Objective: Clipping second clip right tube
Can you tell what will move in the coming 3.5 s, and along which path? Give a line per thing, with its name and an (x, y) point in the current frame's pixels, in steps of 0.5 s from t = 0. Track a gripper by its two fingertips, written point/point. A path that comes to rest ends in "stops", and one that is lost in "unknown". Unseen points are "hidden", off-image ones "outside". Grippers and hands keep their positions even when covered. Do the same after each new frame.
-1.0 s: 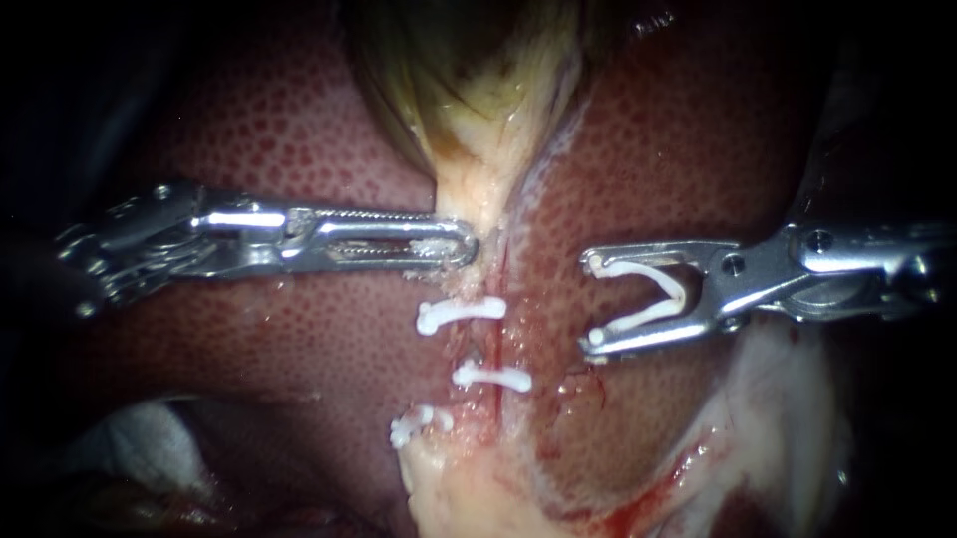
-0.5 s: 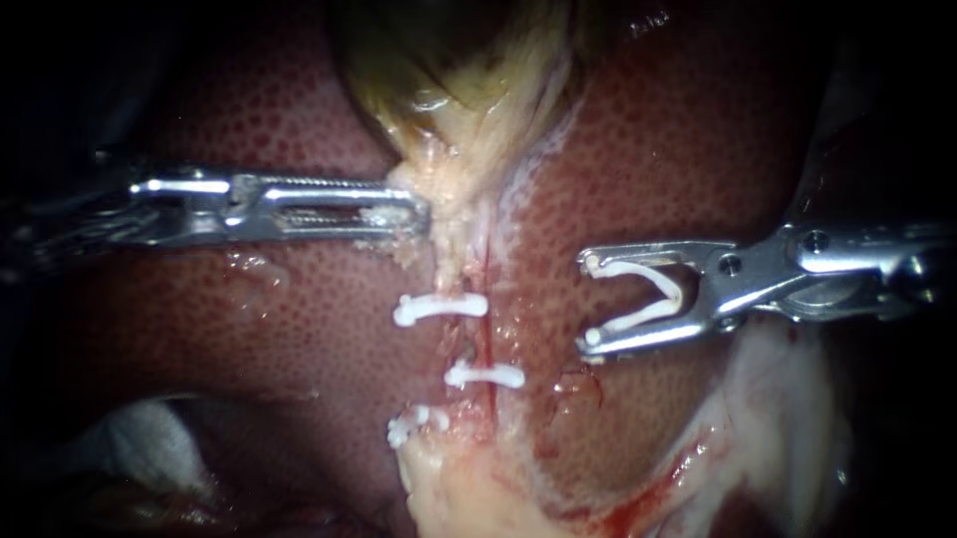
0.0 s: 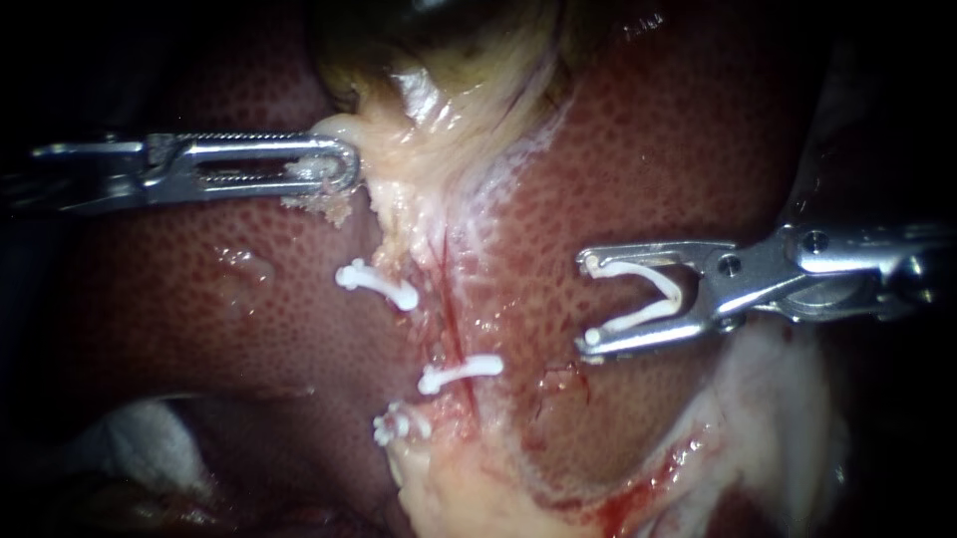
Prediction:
white surgical clip: (636, 297) (559, 312) (478, 342) (466, 350) (479, 343) (465, 365) (449, 381) (447, 372)
right gripper: (579, 260)/(579, 353) (513, 280)/(508, 360) (442, 311)/(424, 387) (433, 323)/(412, 394) (447, 315)/(430, 381) (432, 337)/(418, 398) (415, 358)/(402, 410) (410, 364)/(404, 390)

